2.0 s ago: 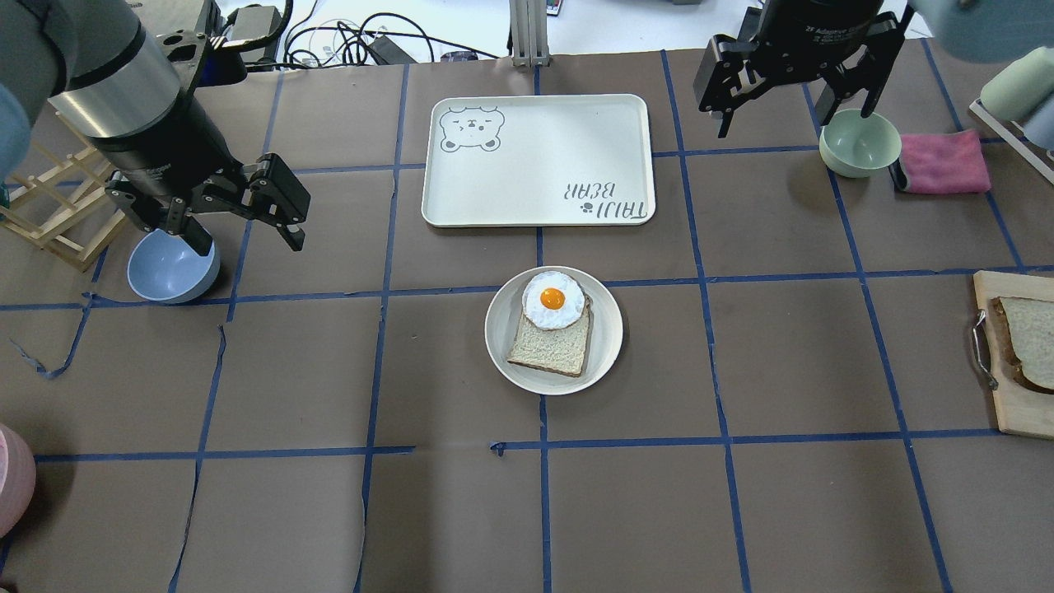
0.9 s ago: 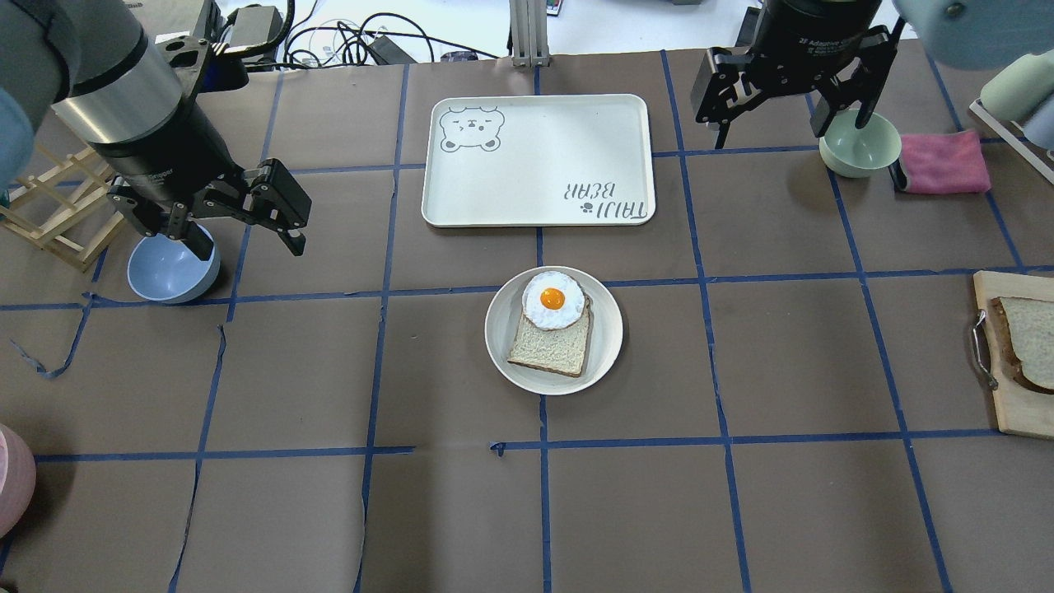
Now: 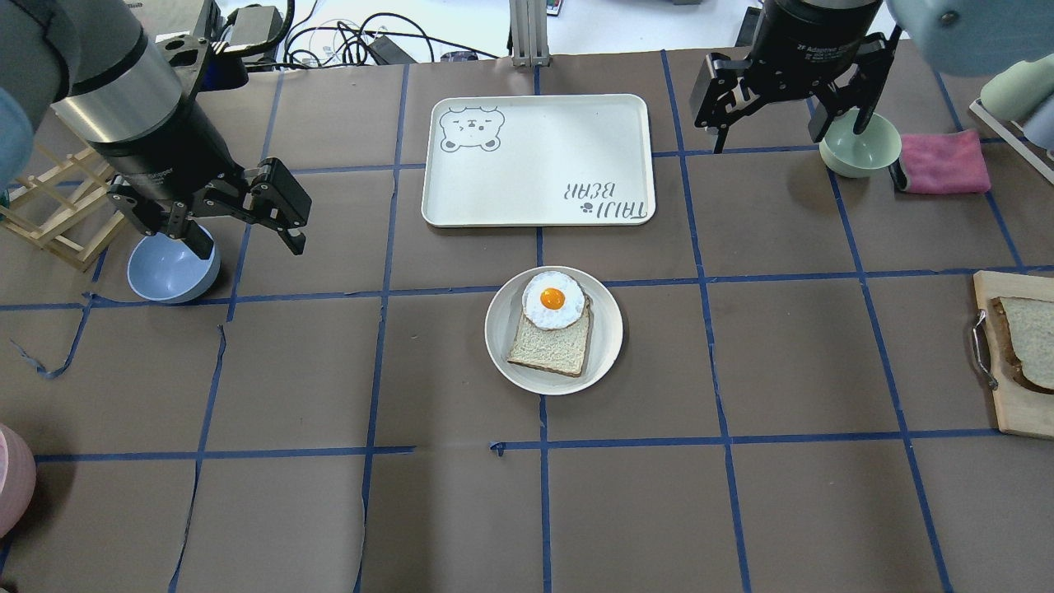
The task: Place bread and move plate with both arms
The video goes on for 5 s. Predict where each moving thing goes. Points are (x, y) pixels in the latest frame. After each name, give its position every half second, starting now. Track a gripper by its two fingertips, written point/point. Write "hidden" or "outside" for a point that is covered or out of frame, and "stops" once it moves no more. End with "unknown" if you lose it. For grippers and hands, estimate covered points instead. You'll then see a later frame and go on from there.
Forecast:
robot's right gripper: (718, 147)/(808, 137) (701, 145)/(787, 134) (701, 134)/(786, 121) (702, 120)/(788, 106) (777, 149)/(865, 136) (928, 214)/(1014, 208) (978, 279)/outside (987, 318)/outside (990, 336)/(1045, 331) (994, 342)/(1042, 338) (1000, 345)/(1035, 342)

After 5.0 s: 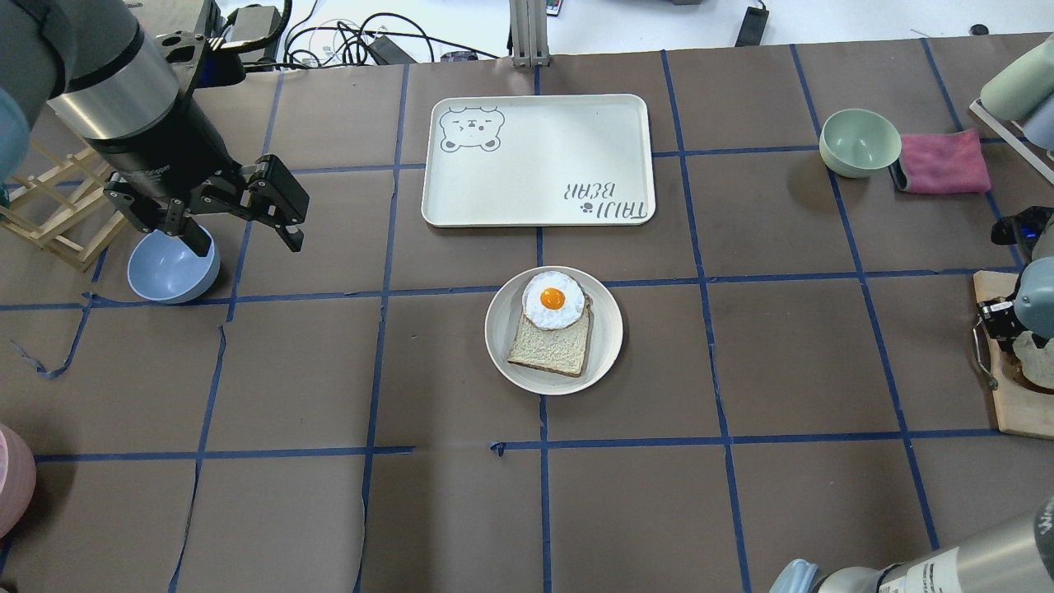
bread slice with dark crust: (1034, 343) (1040, 343) (1041, 327) (1041, 309) (894, 279) (714, 295) (587, 312) (556, 320) stops
robot's right gripper: (1000, 345)/(1035, 342) (1006, 349)/(1019, 348) (1013, 347)/(1019, 347) (1012, 310)/(1018, 310) (890, 258)/(895, 257) (673, 285)/(678, 286) (557, 297)/(562, 298) (531, 310)/(535, 311) (530, 316)/(534, 317) (529, 316)/(536, 318) (497, 285)/(550, 295)

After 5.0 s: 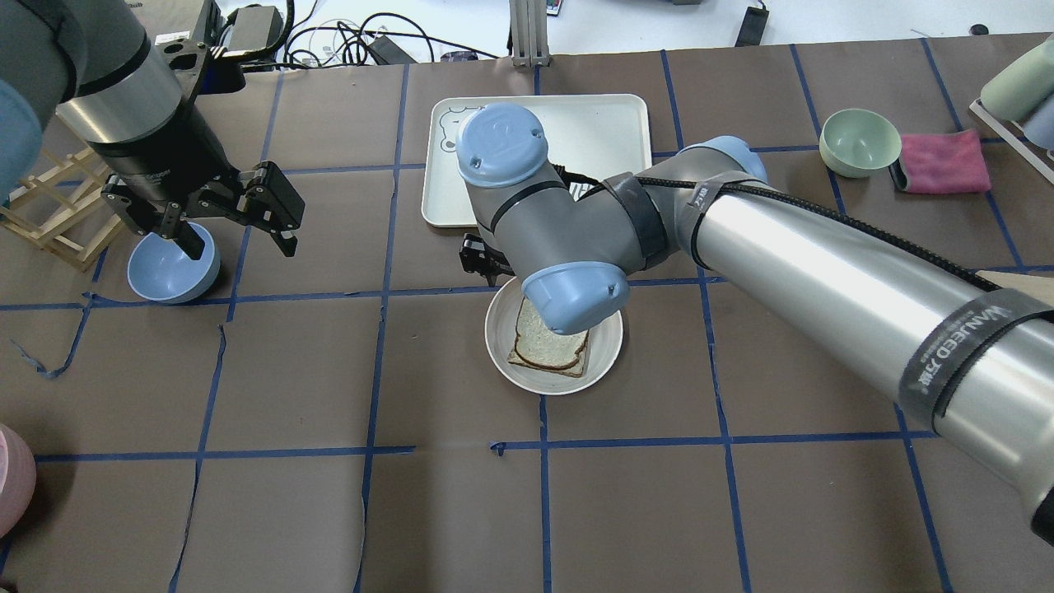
bread slice with dark crust: (555, 321) (555, 321) (555, 321) (555, 321) (555, 321) (555, 321) (555, 321) (555, 321) (556, 316) (559, 297) (553, 277)
round white plate: (553, 329) (553, 329) (553, 329) (553, 329) (553, 329) (553, 329) (553, 329) (553, 329) (555, 325) (559, 307) (552, 289)
square bread slice: (552, 336) (552, 336) (552, 336) (552, 336) (552, 336) (552, 336) (552, 336) (552, 336) (555, 331) (562, 312) (556, 294)
robot's left gripper: (205, 254)/(290, 251) (220, 255)/(302, 251) (265, 249)/(338, 244) (335, 279)/(398, 267) (382, 290)/(444, 277) (405, 293)/(464, 285) (433, 303)/(486, 298) (462, 323)/(500, 317) (480, 326)/(496, 323) (494, 320)/(497, 319) (483, 302)/(486, 301)
robot's right gripper: (497, 285)/(550, 295) (544, 221)/(612, 226) (657, 165)/(733, 155) (721, 136)/(802, 119) (713, 137)/(798, 127) (703, 147)/(790, 136) (717, 136)/(806, 127) (715, 140)/(804, 131) stops

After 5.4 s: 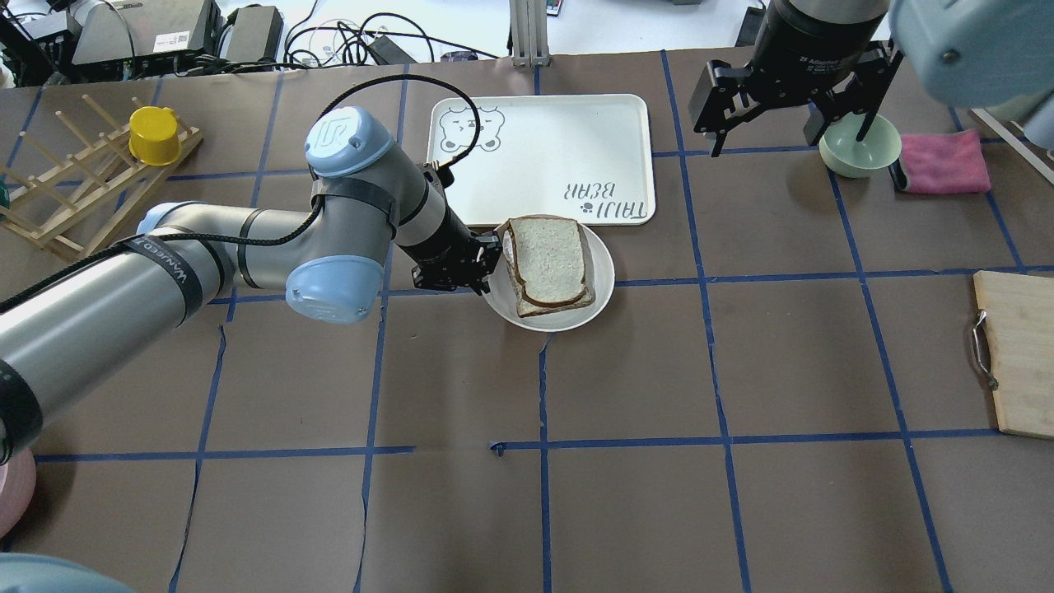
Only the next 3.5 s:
bread slice with dark crust: (548, 260) (539, 205) (534, 163) (540, 159) (546, 154) stops
round white plate: (547, 273) (534, 218) (527, 176) (533, 170) (540, 163) stops
square bread slice: (550, 278) (538, 224) (530, 183) (537, 176) (543, 170) stops
fried egg: (534, 249) (524, 194) (519, 154) (526, 149) (533, 144) stops
robot's left gripper: (481, 288)/(484, 287) (464, 228)/(466, 227) (464, 179)/(466, 178) (479, 156)/(482, 155) (483, 168)/(485, 167) (463, 167)/(496, 154) (413, 156)/(467, 140) (332, 158)/(396, 148)

